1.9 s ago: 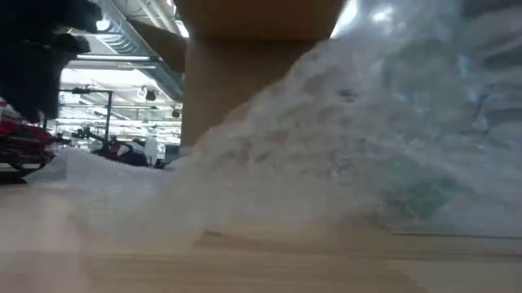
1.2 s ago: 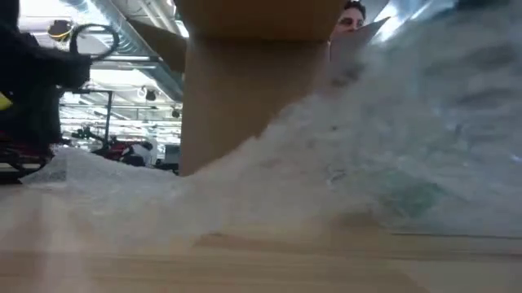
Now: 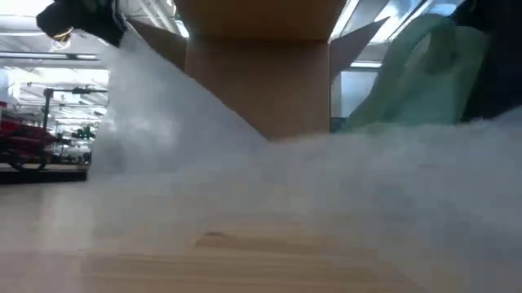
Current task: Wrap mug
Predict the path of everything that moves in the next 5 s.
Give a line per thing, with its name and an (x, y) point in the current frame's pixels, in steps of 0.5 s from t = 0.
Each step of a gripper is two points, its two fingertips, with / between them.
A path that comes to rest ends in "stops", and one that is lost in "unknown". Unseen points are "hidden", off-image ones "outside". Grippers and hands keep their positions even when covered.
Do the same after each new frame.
green mug: (416, 98) hidden (512, 126) (487, 98) (470, 100) (461, 126) (453, 152) (449, 163) stops
bubble wrap sheet: (290, 169) (279, 156) (284, 173) (261, 176) (246, 175) (242, 175) (238, 175) (237, 175) (237, 175) (239, 174) (242, 173)
left gripper: (117, 46)/(122, 41) (128, 66)/(133, 63) (136, 76)/(141, 73) (96, 81)/(102, 79) (73, 81)/(80, 79) (68, 77)/(76, 75) (64, 74)/(72, 72) (63, 72)/(70, 70) (63, 72)/(70, 70) (65, 72)/(72, 69) (68, 71)/(75, 68)
right gripper: (465, 120)/(485, 110) outside outside (499, 90)/(514, 81) (486, 93)/(499, 85) (464, 100)/(475, 92) (442, 106)/(450, 99) (462, 115)/(468, 109) (509, 124)/(513, 120) (502, 125)/(502, 103) (481, 124)/(477, 80)

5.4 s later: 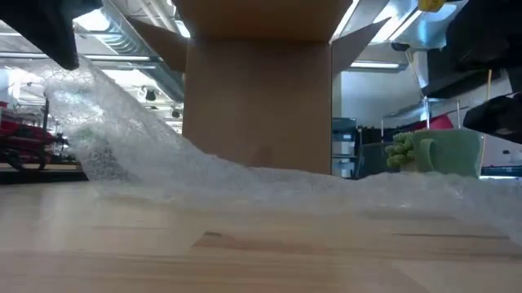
bubble wrap sheet: (245, 173) (272, 124) (271, 138) (264, 167) (267, 211) (269, 229) (267, 228) (263, 223) (261, 228) (261, 234) (261, 234)
left gripper: (70, 70)/(77, 68) (12, 56)/(13, 52) (15, 61)/(17, 58) (33, 72)/(39, 69) (31, 91)/(42, 89) (55, 103)/(67, 101) (84, 121)/(93, 106) (56, 119)/(69, 75) (44, 108)/(57, 47) (41, 100)/(51, 34) (38, 99)/(47, 33)
right gripper: (465, 124)/(457, 61) outside outside outside outside (485, 82)/(511, 86) (486, 58)/(518, 55) (477, 92)/(517, 81) (449, 95)/(483, 80) (451, 129)/(468, 115) (467, 171)/(473, 158)

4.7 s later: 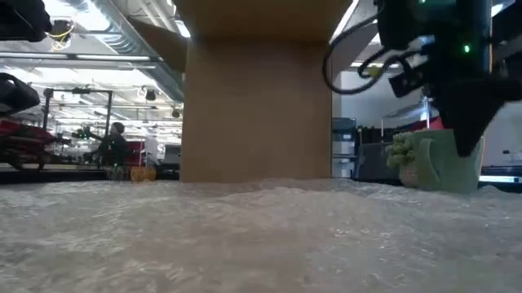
green mug: (449, 163) (443, 140) (385, 39) (342, 83) (298, 127) (291, 137) stops
bubble wrap sheet: (261, 234) (261, 234) (261, 234) (261, 234) (261, 234) (261, 234) (261, 234) (265, 232) (269, 230) (302, 199) (310, 182)
left gripper: (38, 99)/(47, 33) (38, 98)/(47, 31) (34, 93)/(47, 24) (36, 89)/(47, 18) (37, 85)/(48, 13) (32, 86)/(43, 13) (24, 88)/(38, 15) (30, 87)/(43, 15) (38, 85)/(48, 12) (38, 85)/(49, 12) (41, 89)/(62, 34)
right gripper: (463, 157)/(473, 142) (455, 151)/(461, 138) (388, 26)/(400, 16) (347, 69)/(357, 59) (306, 113)/(314, 101) (394, 108)/(402, 99) (515, 91)/(520, 85) outside (518, 120)/(520, 122) (450, 49)/(461, 47) (276, 11)/(288, 10)

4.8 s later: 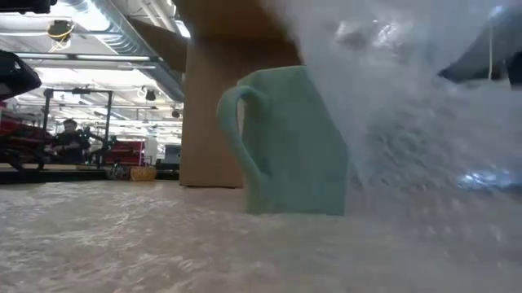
bubble wrap sheet: (310, 186) (310, 177) (310, 175) (310, 175) (271, 162) (271, 163) (285, 169) (298, 175) (308, 175) (303, 183) (308, 175)
left gripper: (41, 81)/(51, 8) (41, 101)/(78, 73) (167, 20)/(175, 0) (245, 64)/(250, 44) (271, 75)/(275, 56) (275, 76)/(279, 61) (277, 77)/(281, 66) (279, 78)/(284, 72) (276, 80)/(281, 72) (273, 37)/(277, 20) (273, 77)/(279, 65)
right gripper: (277, 0)/(290, 0) (273, 28)/(285, 24) (294, 53)/(310, 49) (297, 60)/(313, 56) (272, 19)/(288, 15) outside outside outside (302, 16)/(318, 12) (306, 81)/(322, 77) (302, 69)/(322, 65)

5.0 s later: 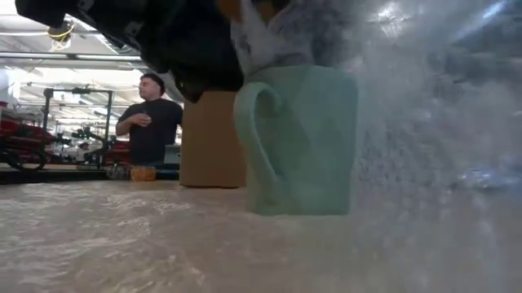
green mug: (299, 141) (303, 141) (305, 141) (307, 140) (308, 138) stops
bubble wrap sheet: (308, 175) (308, 175) (308, 175) (308, 177) (308, 177) (308, 177) (308, 177) (305, 183) (300, 192) stops
left gripper: (273, 77)/(279, 65) (277, 80)/(282, 68) (279, 80)/(284, 68) (282, 78)/(286, 66) (282, 75)/(287, 63) (282, 73)/(286, 61) (281, 72)/(285, 59) (284, 72)/(288, 60) stops
right gripper: (302, 69)/(322, 65) (294, 20)/(314, 16) (304, 31)/(324, 26) (312, 68)/(333, 64) (309, 72)/(330, 68) (302, 65)/(325, 61) (296, 58)/(321, 54) (302, 61)/(325, 57) (324, 72)/(343, 69) (339, 70)/(355, 69) (321, 73)/(337, 69)

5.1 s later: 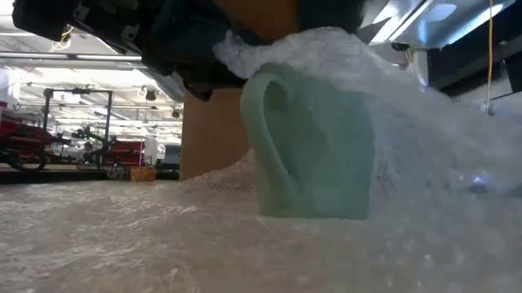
bubble wrap sheet: (300, 192) (300, 192) (276, 190) (260, 189) (265, 189) (271, 193) (273, 194) (273, 194) (279, 196) (287, 199) (290, 199)
right gripper: (318, 73)/(334, 69) (352, 62)/(367, 61) (356, 66)/(371, 64) (340, 62)/(356, 58) (327, 42)/(344, 38) (348, 86)/(366, 82) (325, 46)/(350, 39) (314, 44)/(340, 37) (310, 49)/(337, 40) (310, 29)/(339, 15) (347, 90)/(367, 85)

